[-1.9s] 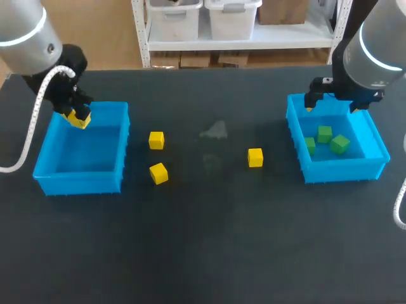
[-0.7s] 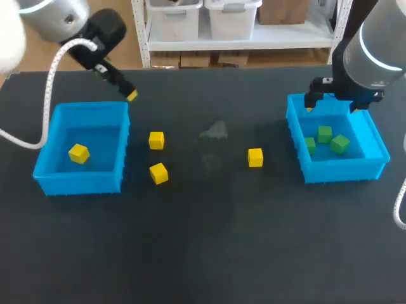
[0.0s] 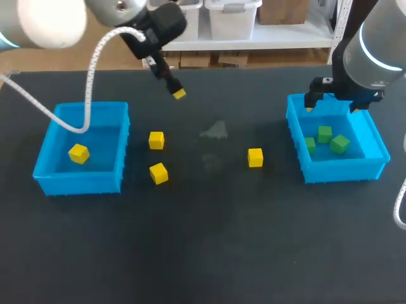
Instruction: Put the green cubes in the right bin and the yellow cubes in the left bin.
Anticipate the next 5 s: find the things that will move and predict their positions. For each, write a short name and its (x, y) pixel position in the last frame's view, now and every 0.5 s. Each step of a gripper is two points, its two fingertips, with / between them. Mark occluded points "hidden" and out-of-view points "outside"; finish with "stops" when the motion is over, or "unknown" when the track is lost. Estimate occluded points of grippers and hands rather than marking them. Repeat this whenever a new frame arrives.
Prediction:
yellow cube: (255, 158) (255, 158) (255, 158) (255, 158) (255, 158) (255, 158) (255, 158) (255, 157) (252, 151) (238, 125) (205, 87)
robot's left gripper: (167, 72)/(180, 96) (201, 80)/(211, 105) (219, 99)/(228, 123) (235, 117)/(246, 139) (238, 121)/(251, 143) (244, 133)/(255, 158) (248, 143)/(257, 169) (251, 148)/(260, 172) (249, 148)/(252, 156) (238, 120)/(244, 128) (200, 83)/(208, 89)

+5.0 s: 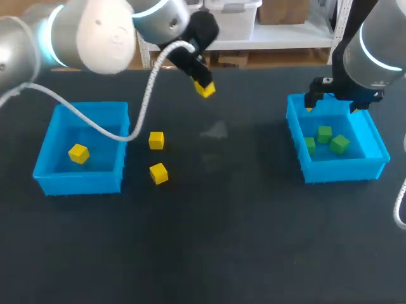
yellow cube: (205, 87) (149, 89) (119, 106) (113, 138) (108, 157) stops
robot's left gripper: (200, 83)/(208, 89) (146, 80)/(155, 86) (87, 100)/(98, 105) (68, 115)/(89, 124) (102, 97)/(127, 114) (119, 100)/(134, 123) (144, 101)/(148, 127) (152, 112)/(152, 139) (155, 127)/(154, 154) (157, 134)/(155, 161) (157, 135)/(155, 157)

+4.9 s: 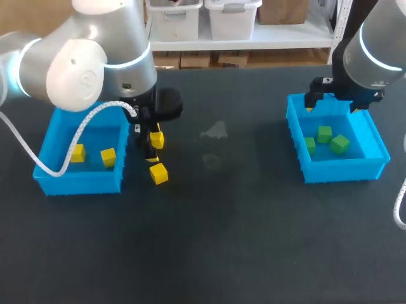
yellow cube: (156, 141) (156, 141) (156, 141) (156, 141) (156, 141) (157, 133) (139, 120) (108, 114) (93, 118) (100, 135) (100, 135)
robot's left gripper: (156, 133)/(154, 160) (158, 141)/(158, 148) (157, 130)/(157, 143) (156, 124)/(155, 151) (158, 132)/(157, 151) (157, 133)/(158, 142) (142, 98)/(146, 106) (103, 93)/(110, 101) (80, 109)/(91, 119) (94, 95)/(112, 118) (128, 107)/(137, 135)

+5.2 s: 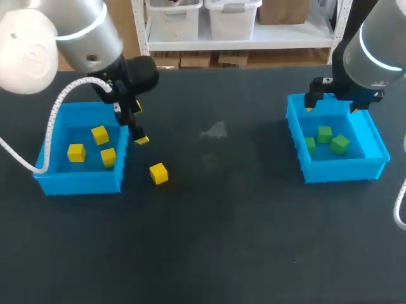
yellow cube: (159, 174) (159, 174) (159, 174) (159, 174) (159, 174) (157, 173) (156, 173) (143, 137) (118, 111) (100, 140) (95, 151)
robot's left gripper: (138, 114)/(144, 141) (148, 132)/(153, 158) (153, 148)/(158, 174) (151, 159)/(158, 186) (156, 164)/(163, 192) (160, 166)/(166, 187) (157, 169)/(159, 178) (155, 134)/(160, 142) (116, 107)/(124, 112) (86, 113)/(98, 118) (77, 107)/(108, 115)

